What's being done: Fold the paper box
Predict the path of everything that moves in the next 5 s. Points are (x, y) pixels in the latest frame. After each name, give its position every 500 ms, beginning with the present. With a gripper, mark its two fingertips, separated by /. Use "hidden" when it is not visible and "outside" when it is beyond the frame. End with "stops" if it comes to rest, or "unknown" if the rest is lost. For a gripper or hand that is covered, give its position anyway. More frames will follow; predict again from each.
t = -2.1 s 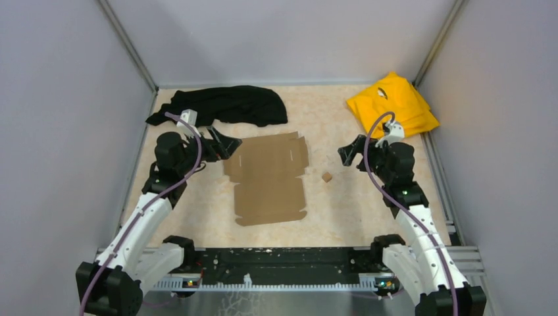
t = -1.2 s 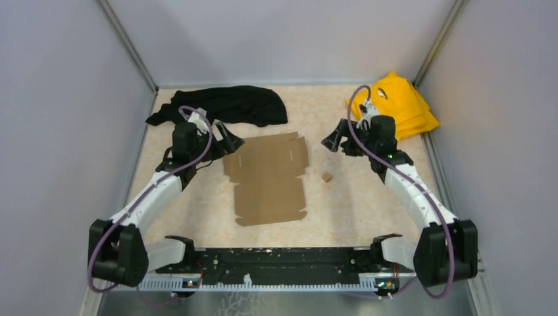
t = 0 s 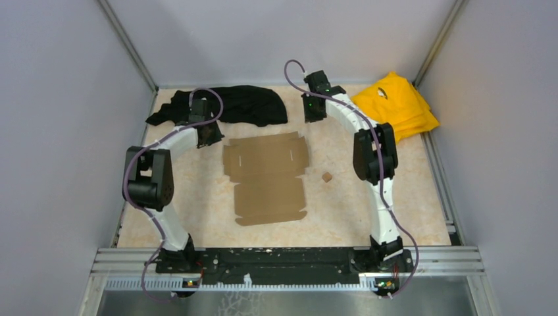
robot's left gripper: (219, 139)/(219, 139) (222, 140)/(222, 140) (225, 141)/(225, 141) (228, 140)/(228, 140) (232, 138)/(232, 138) (238, 132)/(238, 132) (234, 132)/(234, 132) (220, 144)/(220, 144) (225, 145)/(225, 145) (228, 143)/(228, 143) (232, 141)/(232, 141)
robot's right gripper: (306, 122)/(309, 122) (306, 132)/(306, 132) (302, 133)/(302, 133) (300, 134)/(300, 134) (296, 135)/(296, 135) stops

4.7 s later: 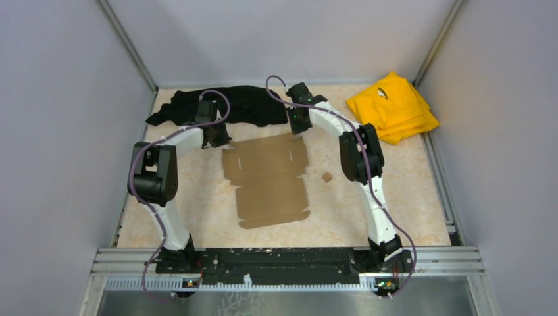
robot's left gripper: (230, 142)/(230, 142) (234, 140)/(234, 140) (238, 140)/(238, 140) (240, 141)/(240, 141) (243, 141)/(243, 141) (245, 141)/(245, 141) (246, 141)/(246, 141) (247, 140)/(247, 140) (250, 139)/(250, 139) (252, 137)/(252, 137) (242, 134)/(249, 132)
robot's right gripper: (294, 134)/(294, 134) (293, 134)/(293, 134) (292, 134)/(292, 134) (291, 134)/(291, 134) (290, 134)/(290, 134) (289, 134)/(289, 134) (286, 136)/(286, 136) (284, 139)/(284, 139) (284, 139)/(284, 139) (280, 134)/(280, 134) (278, 132)/(282, 131)

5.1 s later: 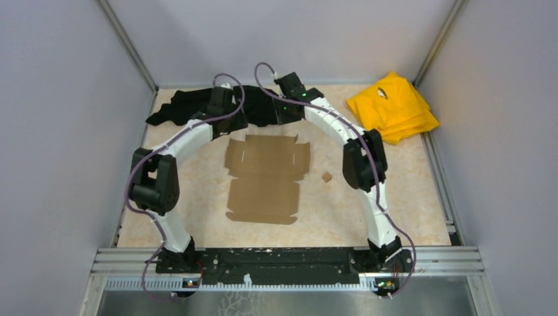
robot's left gripper: (235, 126)/(246, 123) (227, 163)/(227, 163) (227, 171)/(227, 171) (227, 177)/(227, 177) (228, 174)/(228, 174) (230, 174)/(230, 174) (234, 173)/(234, 173) (238, 174)/(238, 174) (241, 173)/(241, 173) (243, 173)/(243, 173) (244, 170)/(244, 170)
robot's right gripper: (279, 123)/(286, 122) (312, 169)/(313, 169) (314, 178)/(314, 178) (311, 178)/(311, 178) (307, 176)/(307, 176) (304, 174)/(304, 174) (302, 173)/(302, 173) (298, 172)/(299, 172) (294, 172)/(295, 172) (292, 174)/(292, 174) (291, 177)/(291, 177)

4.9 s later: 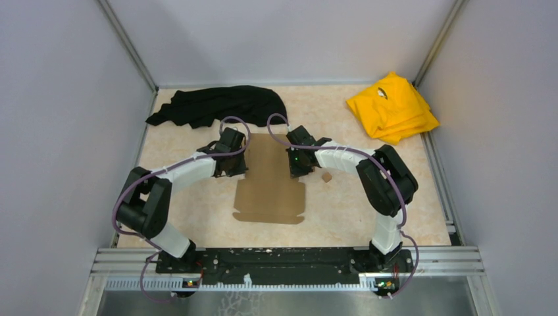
robot's left gripper: (244, 171)/(244, 171) (247, 171)/(247, 171) (249, 174)/(249, 174) (252, 152)/(255, 152) (225, 129)/(249, 125) (220, 150)/(243, 144) (217, 139)/(238, 130) (228, 143)/(240, 139) (229, 149)/(241, 145) stops
robot's right gripper: (291, 177)/(291, 177) (291, 176)/(291, 176) (290, 176)/(290, 176) (283, 164)/(288, 163) (288, 134)/(305, 128) (295, 158)/(311, 153) (297, 143)/(311, 139) (285, 115)/(294, 111) (285, 124)/(292, 117) (277, 137)/(283, 130) (276, 139)/(282, 132)

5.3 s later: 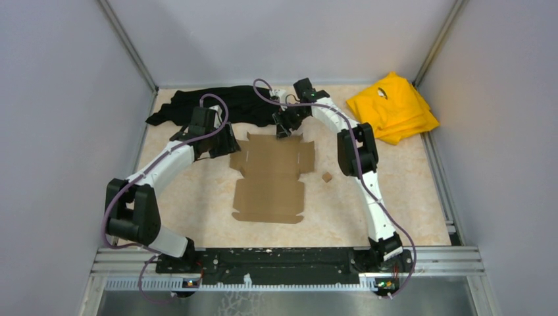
brown cardboard box blank: (271, 177) (271, 177) (268, 182) (264, 188) (265, 186) (268, 181) (262, 181) (259, 184) (257, 184) (259, 183) (266, 178)
robot's left gripper: (228, 152)/(240, 149) (228, 153)/(240, 150) (228, 153)/(240, 150) (227, 153)/(240, 149) (227, 152)/(239, 149) (225, 150)/(237, 147) (225, 160)/(237, 157) (234, 171)/(246, 169) (236, 183)/(248, 181) (240, 188)/(250, 187) (242, 186)/(252, 185)
robot's right gripper: (276, 139)/(282, 131) (275, 141)/(280, 134) (277, 144)/(279, 141) (283, 152)/(283, 152) (295, 157)/(295, 157) (301, 151)/(301, 151) (298, 154)/(298, 154) (295, 158)/(296, 158) stops

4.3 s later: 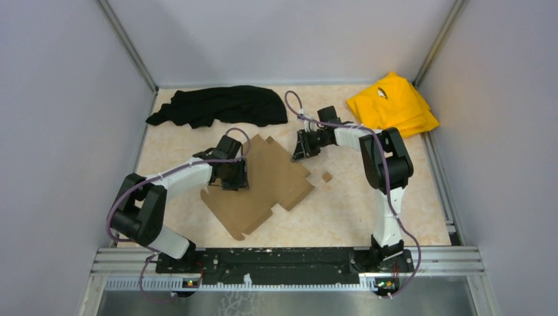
brown cardboard box blank: (256, 185) (264, 180) (271, 175) (278, 172) (286, 170) (288, 168) (289, 167) (292, 174) (294, 176) stops
robot's left gripper: (239, 189)/(249, 188) (242, 186)/(251, 186) (244, 180)/(254, 179) (252, 175)/(261, 173) (262, 166)/(271, 164) (269, 162)/(276, 161) (256, 157)/(263, 154) (252, 142)/(258, 138) (259, 142)/(263, 139) (263, 140)/(266, 140) (273, 136)/(275, 137)
robot's right gripper: (291, 160)/(294, 160) (292, 160)/(293, 160) (300, 155)/(300, 155) (309, 151)/(309, 151) (316, 145)/(316, 145) (320, 146)/(320, 146) (319, 149)/(319, 149) (318, 149)/(318, 149) (314, 149)/(314, 149) (312, 154)/(312, 154) (311, 156)/(311, 156)

